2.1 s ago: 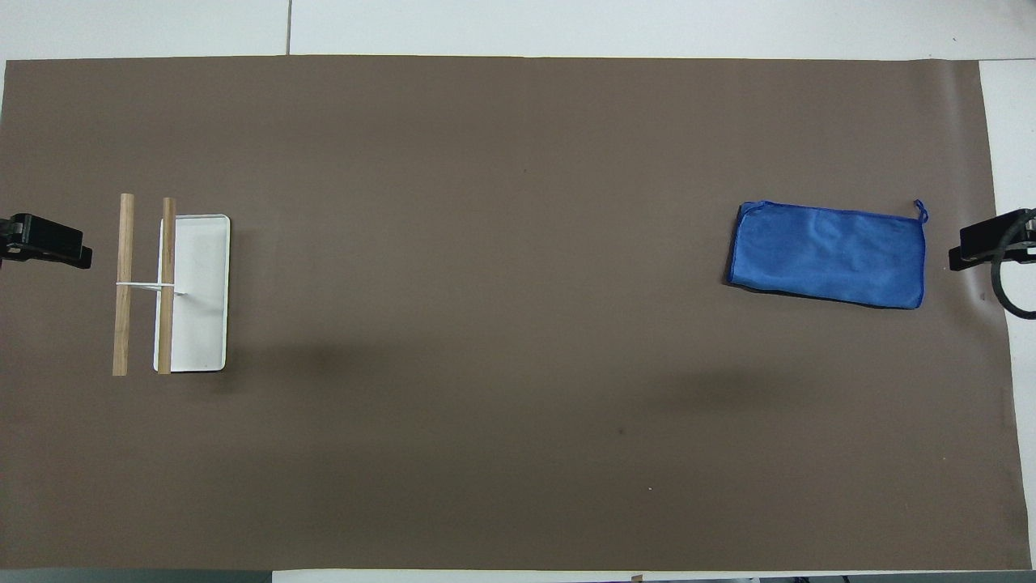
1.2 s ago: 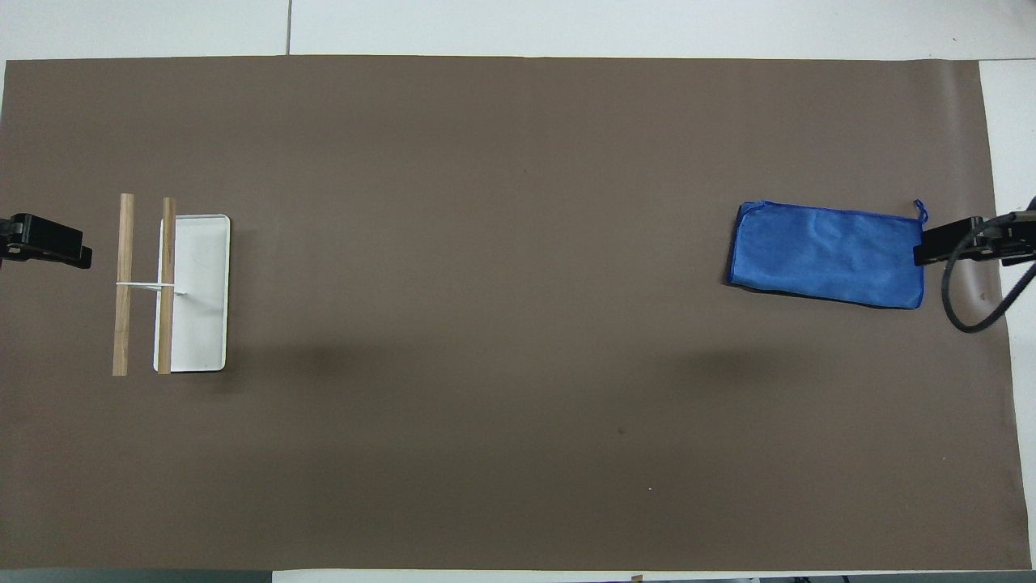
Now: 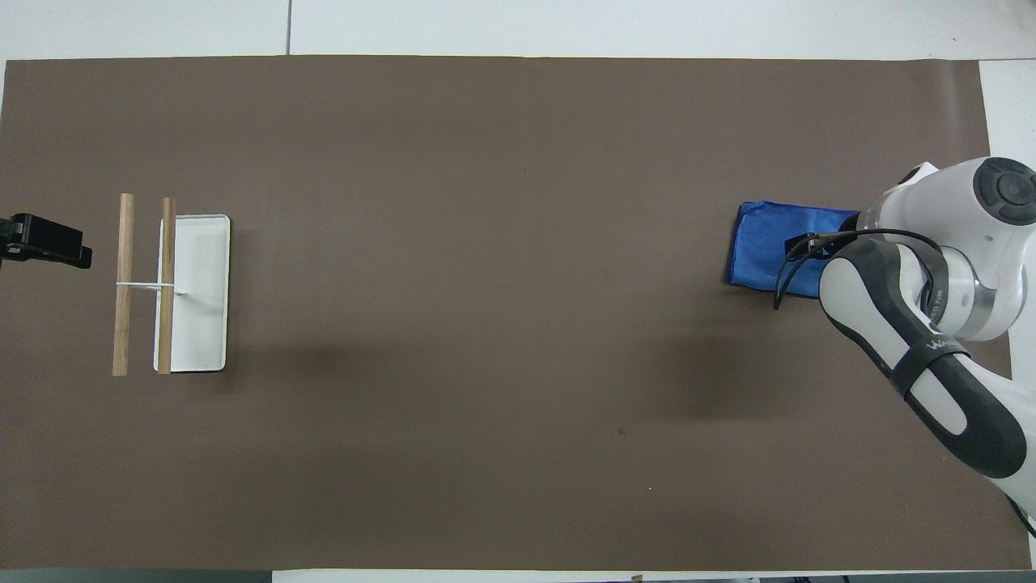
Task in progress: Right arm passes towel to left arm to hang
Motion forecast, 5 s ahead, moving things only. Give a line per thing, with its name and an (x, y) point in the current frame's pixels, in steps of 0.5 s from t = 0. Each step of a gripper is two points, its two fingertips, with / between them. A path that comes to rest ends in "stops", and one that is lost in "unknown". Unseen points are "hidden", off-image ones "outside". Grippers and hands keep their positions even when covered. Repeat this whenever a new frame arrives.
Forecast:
blue towel: (829, 254) (829, 254) (829, 251) (795, 242) (694, 238) (516, 259) (371, 282) (346, 296) (348, 298) (337, 278) (281, 252)
robot's left gripper: (84, 256)/(0, 258) (84, 256)/(0, 258) (84, 256)/(0, 258) (84, 256)/(0, 258) (84, 256)/(0, 258) (92, 257)/(8, 259) (248, 230)/(175, 252) (347, 225)/(296, 265) (333, 244)/(330, 247) (327, 237)/(325, 238) (238, 211)/(236, 213)
robot's right gripper: (846, 254)/(790, 255) (839, 249)/(787, 251) (815, 248)/(801, 249) (808, 233)/(804, 233) (707, 221)/(703, 220) (548, 230)/(545, 227) (390, 256)/(388, 252) (372, 274)/(370, 269) (374, 274)/(372, 270) (382, 280)/(372, 256) (537, 247)/(478, 201)

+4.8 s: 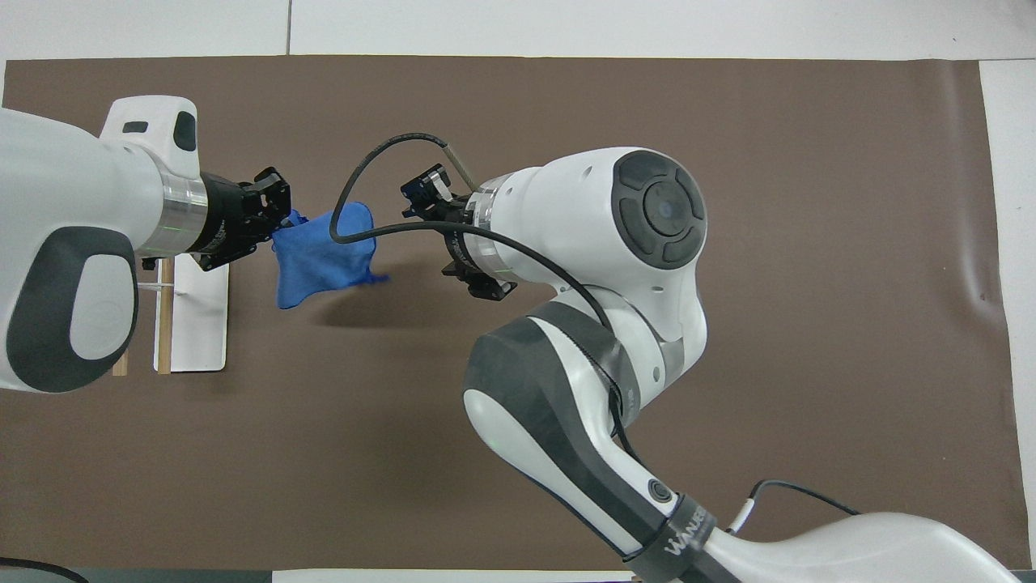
blue towel: (324, 256) (224, 248) (158, 244) (126, 248) (125, 254) (135, 255) (155, 256) (165, 256) stops
robot's left gripper: (292, 226)/(290, 227) (169, 204)/(168, 205) (47, 216)/(47, 218) (21, 246)/(21, 248) (6, 248)/(6, 249) (9, 240)/(10, 258) outside (7, 196)/outside (130, 206)/(58, 229) (108, 200)/(24, 213) (109, 224)/(25, 235)
robot's right gripper: (448, 263)/(414, 213) (657, 213)/(590, 195) (745, 188)/(675, 183) (841, 186)/(769, 181) (968, 233)/(881, 229) (969, 269)/(878, 268) (999, 292)/(908, 287) (1011, 294)/(921, 291) (1012, 288)/(922, 286) (1013, 280)/(922, 278) (991, 279)/(901, 280)

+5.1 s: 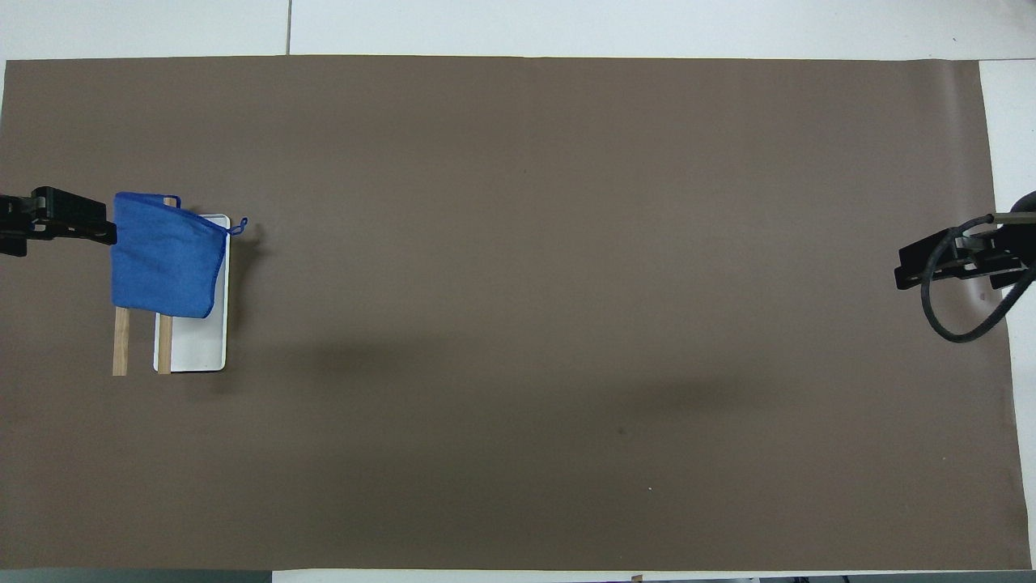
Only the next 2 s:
robot's right gripper: (992, 279)/(902, 279) (1002, 280)/(912, 278) stops

